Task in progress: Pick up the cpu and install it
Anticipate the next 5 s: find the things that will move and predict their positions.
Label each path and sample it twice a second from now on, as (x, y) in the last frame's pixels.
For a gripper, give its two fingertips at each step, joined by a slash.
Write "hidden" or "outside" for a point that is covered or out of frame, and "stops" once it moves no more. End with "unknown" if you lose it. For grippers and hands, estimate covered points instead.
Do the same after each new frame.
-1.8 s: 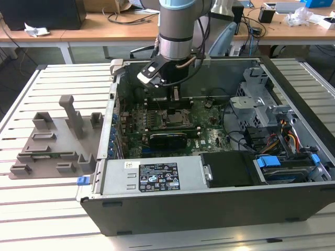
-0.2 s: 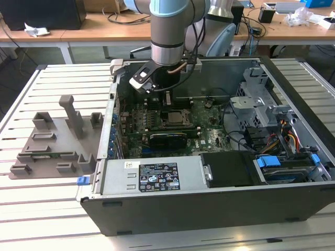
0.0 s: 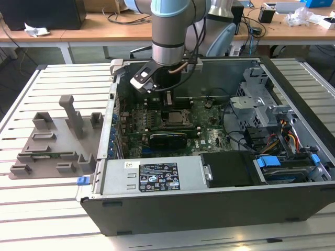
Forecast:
gripper: (165, 118)/(165, 118) (168, 117)/(168, 117) (169, 118)/(169, 117) (172, 117)/(172, 117) (178, 116)/(178, 116) (179, 114)/(179, 114) (175, 113)/(175, 113) (167, 113)/(167, 113) (164, 114)/(164, 114) stops

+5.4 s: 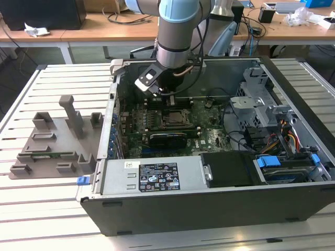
gripper: (165, 115)/(165, 114) (166, 113)/(166, 113) (167, 115)/(167, 115) (168, 117)/(168, 117) (168, 118)/(168, 118) (169, 118)/(169, 118) (175, 118)/(174, 118) (181, 118)/(181, 117) (182, 116)/(182, 116) (176, 116)/(175, 116) (167, 116)/(167, 116)

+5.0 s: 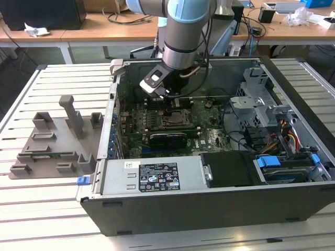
gripper: (167, 116)/(167, 116) (164, 117)/(164, 117) (164, 117)/(164, 117) (164, 118)/(164, 118) (165, 118)/(165, 118) (166, 118)/(166, 118) (166, 115)/(166, 115) (171, 114)/(171, 114) (178, 113)/(178, 113) (179, 112)/(179, 112) (180, 108)/(180, 108)

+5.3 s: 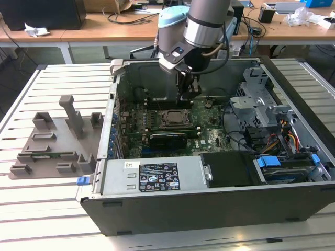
gripper: (181, 108)/(180, 108) (185, 108)/(185, 108) (186, 108)/(186, 108) (186, 108)/(186, 108) (187, 108)/(187, 108) (188, 109)/(188, 109) (188, 109)/(188, 109) (189, 109)/(189, 109) stops

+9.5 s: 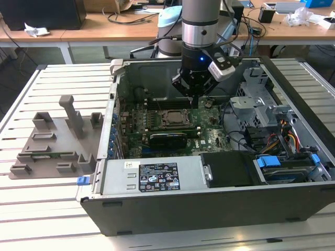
gripper: (195, 109)/(194, 109) (195, 109)/(195, 109) (195, 109)/(195, 109) (195, 108)/(195, 108) (194, 106)/(193, 106) (189, 107)/(189, 107) (188, 105)/(188, 105) (188, 103)/(188, 103) (189, 97)/(189, 97) (187, 97)/(186, 98) (175, 98)/(175, 98)

